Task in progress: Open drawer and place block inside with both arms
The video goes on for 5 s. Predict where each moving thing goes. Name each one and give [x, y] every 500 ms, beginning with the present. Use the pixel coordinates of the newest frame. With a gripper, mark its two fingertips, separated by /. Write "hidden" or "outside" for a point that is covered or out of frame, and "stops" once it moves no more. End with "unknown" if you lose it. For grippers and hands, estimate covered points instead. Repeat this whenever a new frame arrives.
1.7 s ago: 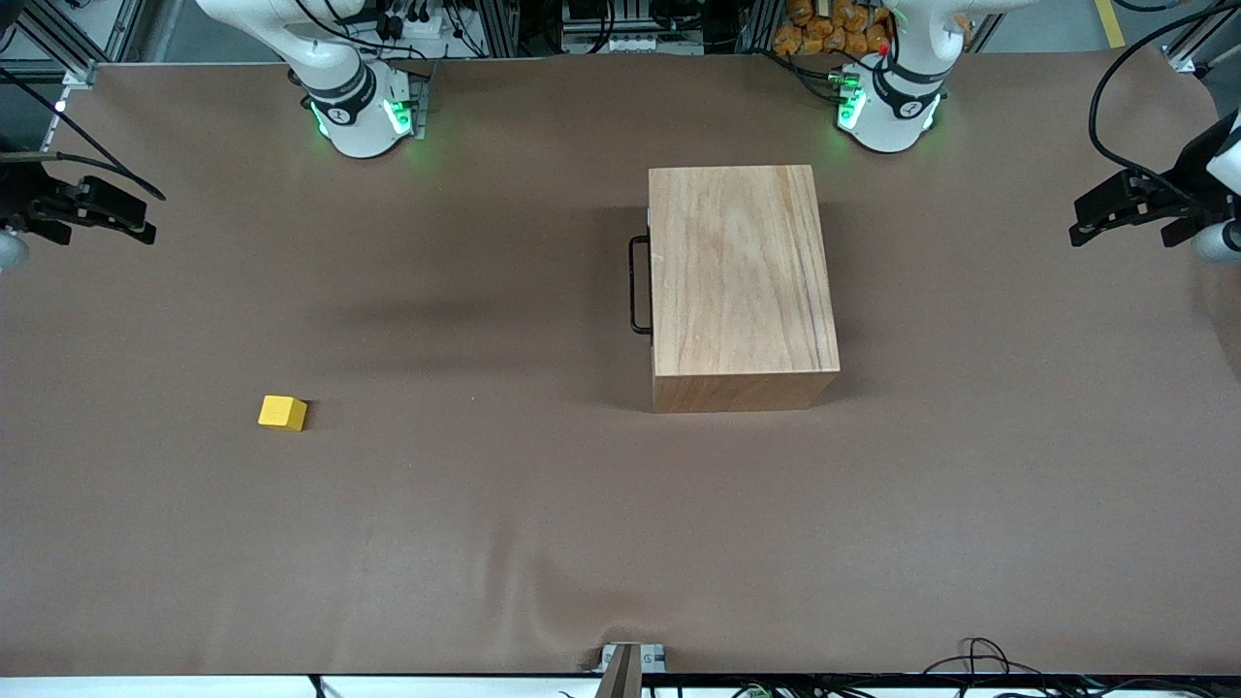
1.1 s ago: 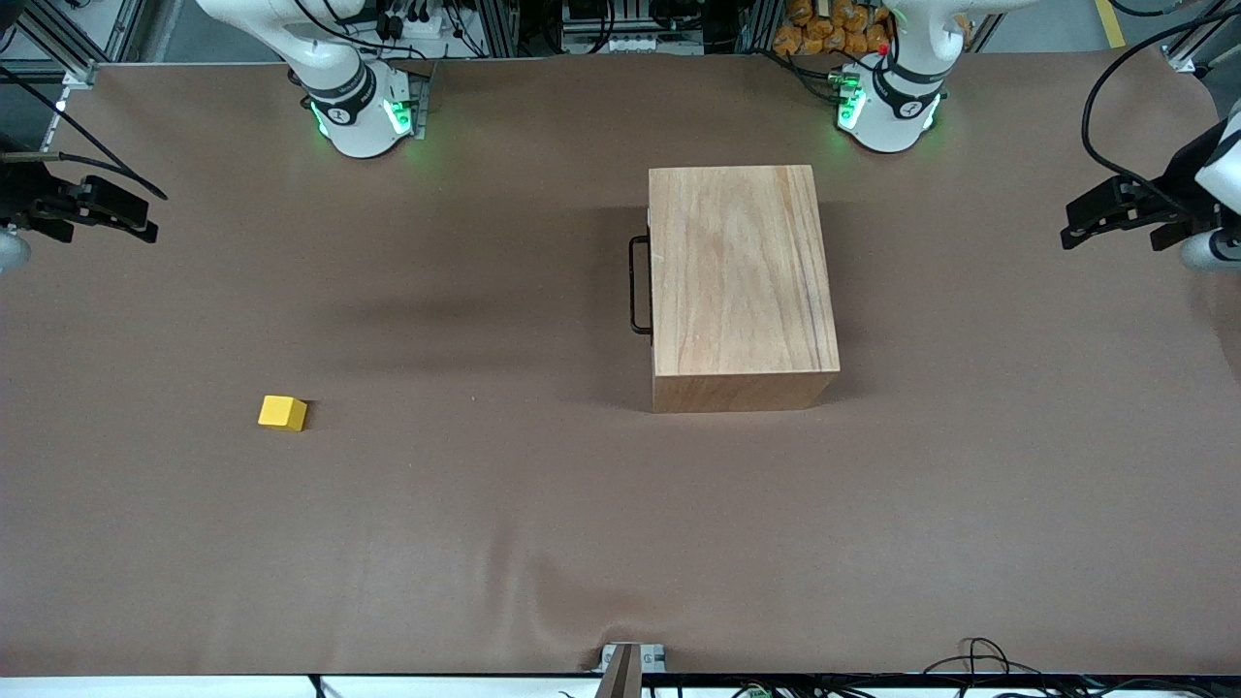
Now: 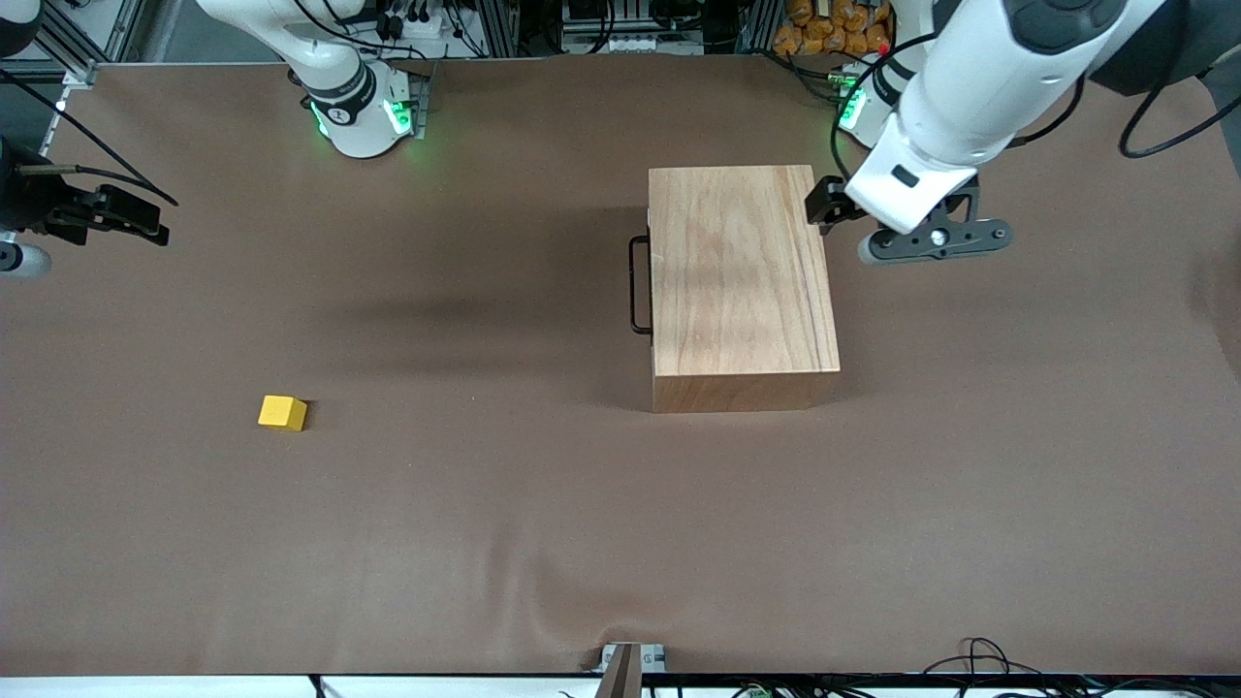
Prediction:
wooden drawer with black handle: [729, 283] [729, 283] [729, 283] [729, 283] [729, 283] [729, 283] [729, 283] [729, 283] [719, 283] [708, 283] [694, 283]
robot's left gripper: [821, 228]/[896, 221] [725, 235]/[796, 221] [627, 239]/[692, 228] [584, 238]/[642, 229] [576, 273]/[633, 269] [577, 278]/[632, 277] [579, 281]/[633, 280] [580, 281]/[633, 280] [580, 280]/[631, 279] [561, 276]/[613, 275] [543, 273]/[595, 272]

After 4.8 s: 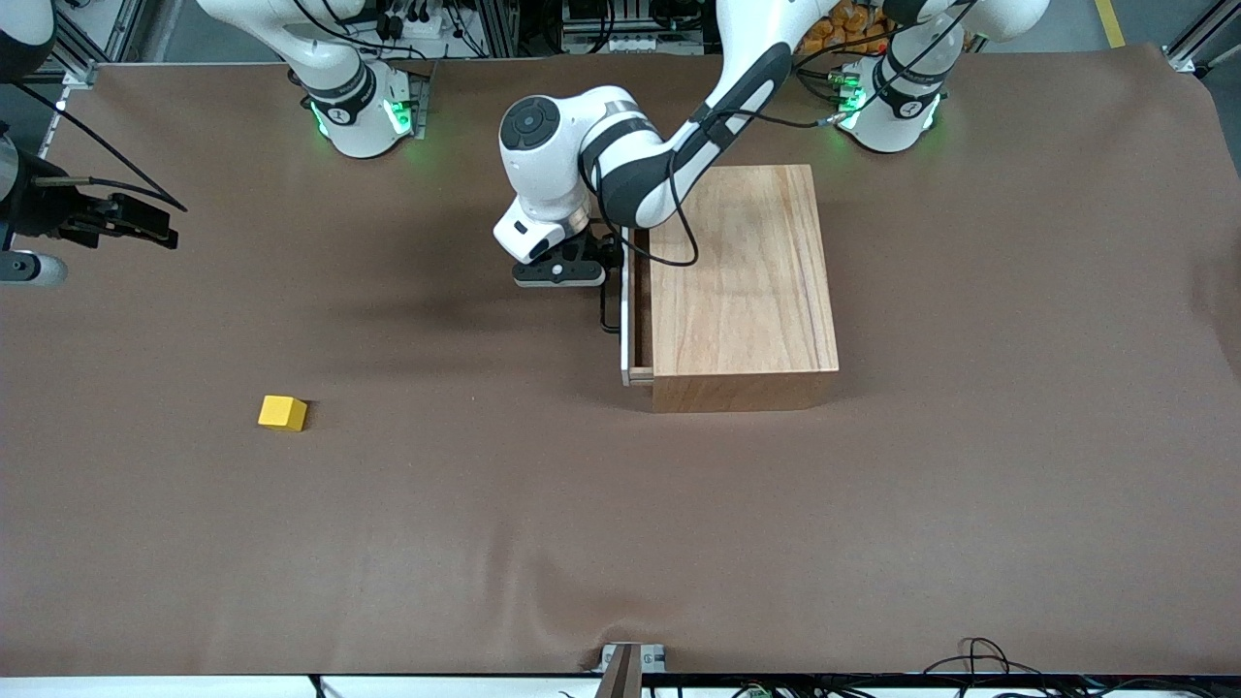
wooden drawer with black handle: [702, 283] [681, 283] [660, 283] [639, 283] stops
robot's left gripper: [550, 274]/[602, 273] [530, 271]/[583, 271] [502, 262]/[555, 264] [478, 249]/[532, 255] [456, 235]/[513, 242] [490, 230]/[555, 233] [609, 245]/[682, 246] [775, 245]/[855, 250] [912, 233]/[994, 233] [987, 232]/[1070, 239] [1021, 241]/[1100, 243]
robot's right gripper: [100, 240]/[173, 241] [102, 241]/[175, 241] [104, 242]/[176, 242] [110, 249]/[182, 249] [116, 251]/[188, 250] [117, 252]/[189, 251] [117, 251]/[189, 251] [118, 252]/[190, 250] [119, 252]/[192, 251] [151, 283]/[219, 282] [209, 357]/[267, 359]

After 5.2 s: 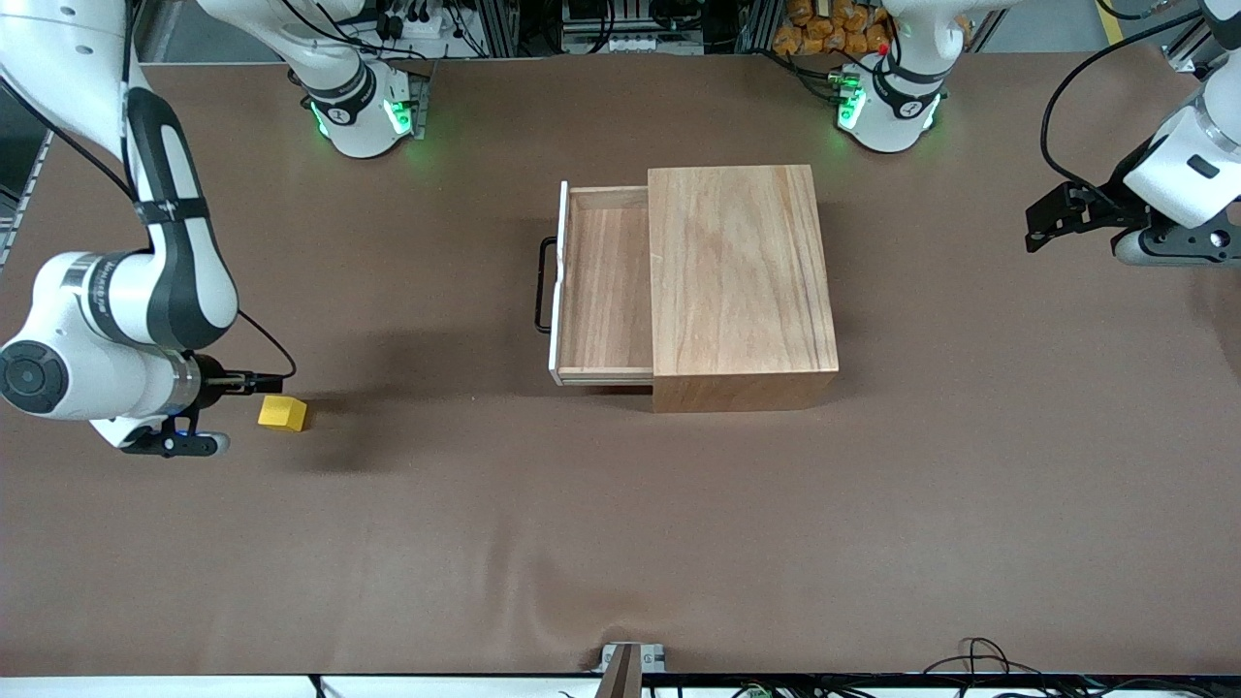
yellow block: [283, 413] [283, 413] [279, 405] [276, 397] [315, 374] [431, 324] [530, 301] [584, 297] [601, 305] stops
robot's left gripper: [1032, 246]/[1111, 248] [1037, 251]/[1116, 252] [1036, 254]/[1115, 256] [1038, 251]/[1117, 255] [1061, 250]/[1143, 252] [1094, 256]/[1180, 255] [1093, 251]/[1180, 250] [1094, 250]/[1181, 249] [1091, 244]/[1178, 243] stops
robot's right gripper: [219, 381]/[275, 382] [245, 411]/[297, 413] [260, 412]/[309, 414] [268, 412]/[297, 413] [263, 370]/[298, 369] [406, 324]/[444, 324] [512, 290]/[548, 291] [584, 295]/[618, 294] [583, 303]/[617, 302] [571, 308]/[628, 307] [490, 300]/[554, 298]

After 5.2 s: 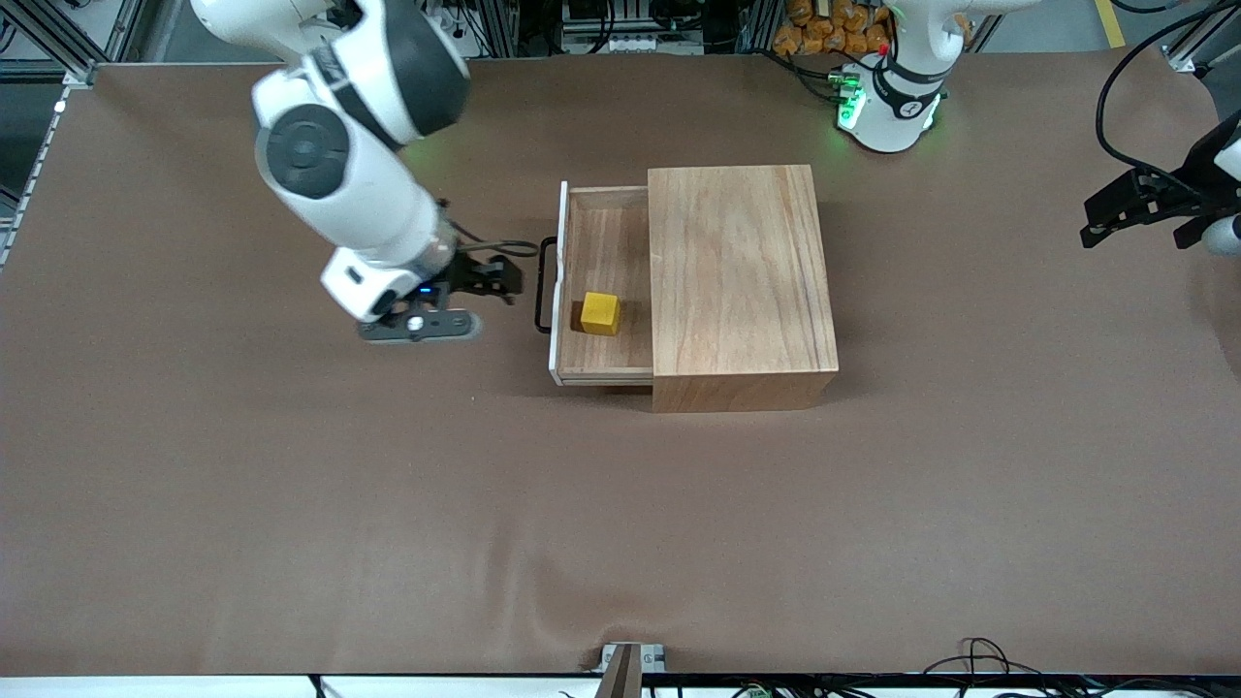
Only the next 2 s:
robot's right gripper: [440, 302]/[506, 298] [258, 292]/[327, 289] [122, 239]/[195, 234] [85, 201]/[165, 197] [70, 200]/[150, 199]

